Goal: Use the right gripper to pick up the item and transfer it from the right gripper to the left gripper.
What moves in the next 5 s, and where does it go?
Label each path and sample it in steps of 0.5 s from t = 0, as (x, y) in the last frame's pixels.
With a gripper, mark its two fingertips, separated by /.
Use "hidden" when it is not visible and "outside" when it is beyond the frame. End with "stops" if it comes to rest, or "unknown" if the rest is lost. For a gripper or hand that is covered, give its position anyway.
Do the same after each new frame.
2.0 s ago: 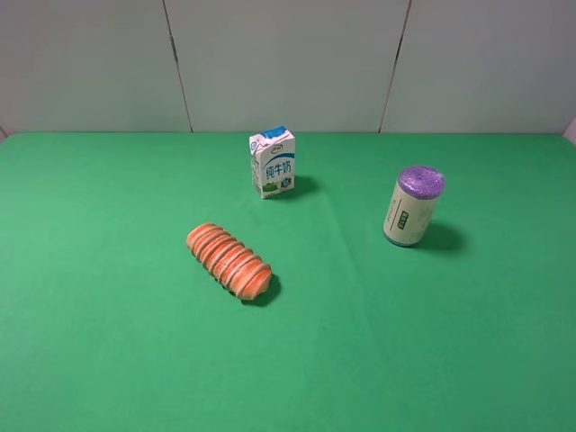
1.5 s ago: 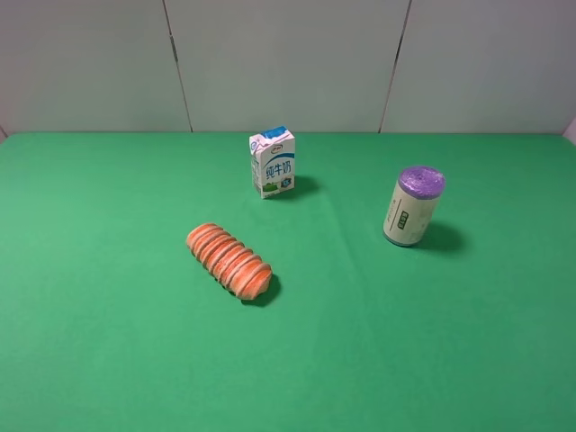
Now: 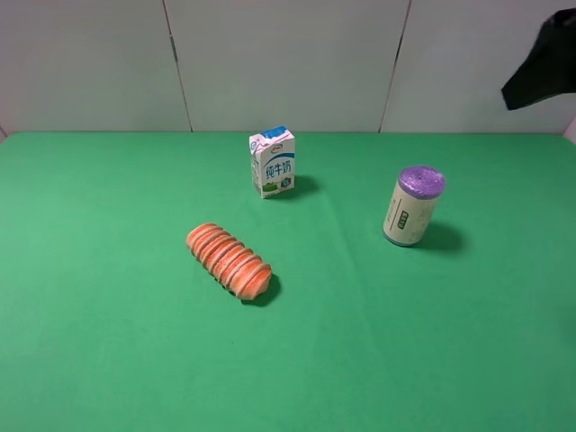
purple bag roll with white label: (413, 206) (413, 206) (413, 206) (413, 206) (413, 206) (413, 206) (411, 207) (411, 206) (417, 177) (414, 91) (392, 78)
right gripper: (508, 109)/(574, 88) (428, 148)/(498, 123) (408, 176)/(471, 151) (394, 190)/(451, 164) (388, 203)/(442, 176) (385, 216)/(436, 188) (393, 215)/(428, 192) (396, 212)/(426, 191) (400, 182)/(434, 160) (396, 95)/(440, 75) (376, 74)/(425, 58)

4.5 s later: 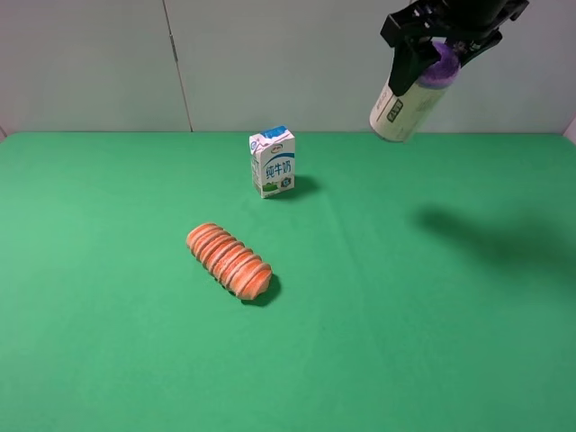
purple bag roll with white label: (415, 92) (392, 79) (346, 82) (302, 110) (296, 164) (263, 163) (255, 161) (248, 161) (245, 161) stops
right gripper: (397, 96)/(440, 76) (377, 75)/(425, 59) (330, 79)/(380, 59) (287, 114)/(331, 85) (288, 175)/(318, 137) (265, 178)/(287, 137) (260, 180)/(280, 137) (258, 181)/(275, 138) (256, 183)/(271, 139) (253, 183)/(270, 139) (250, 183)/(268, 139)
left gripper: outside outside outside outside outside outside (69, 285)/(30, 192) (118, 272)/(86, 180) (178, 252)/(153, 164) (206, 235)/(182, 157) (234, 218)/(211, 150)

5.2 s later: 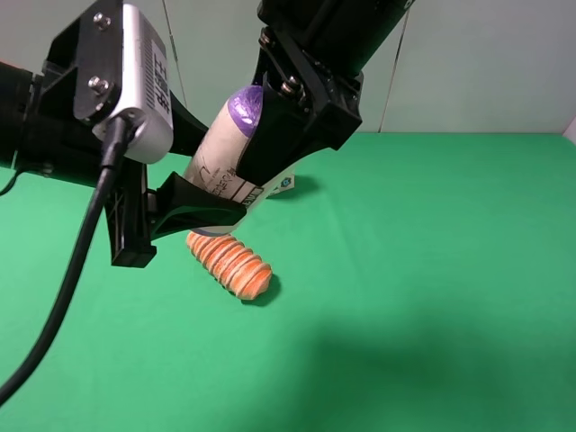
right gripper: (249, 183)/(267, 139) (248, 186)/(271, 135) (269, 175)/(294, 121) (360, 166)/(377, 118) (455, 217)/(474, 168) (546, 258)/(574, 212) outside outside outside outside outside

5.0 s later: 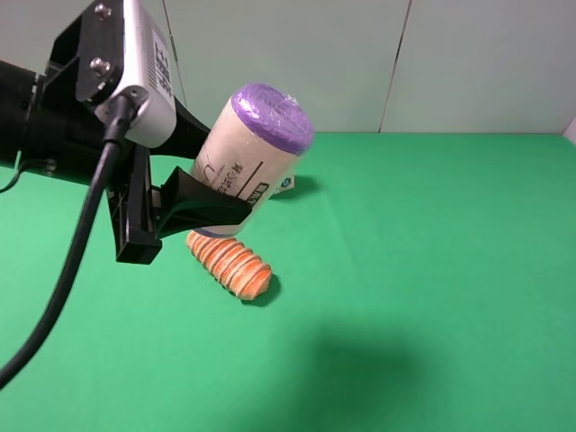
purple bag roll with white label: (252, 159) (242, 137) (198, 110) (152, 83) (102, 118) (62, 175) (78, 181) (94, 187) (111, 193) (114, 198) (116, 203)
left gripper: (252, 210)/(228, 147) (247, 187)/(222, 132) (211, 150)/(176, 111) (174, 115)/(130, 92) (126, 145)/(78, 128) (90, 194)/(39, 183) (103, 199)/(56, 189) (116, 204)/(73, 194) (130, 209)/(89, 200) (131, 202)/(79, 196) (133, 195)/(68, 192)

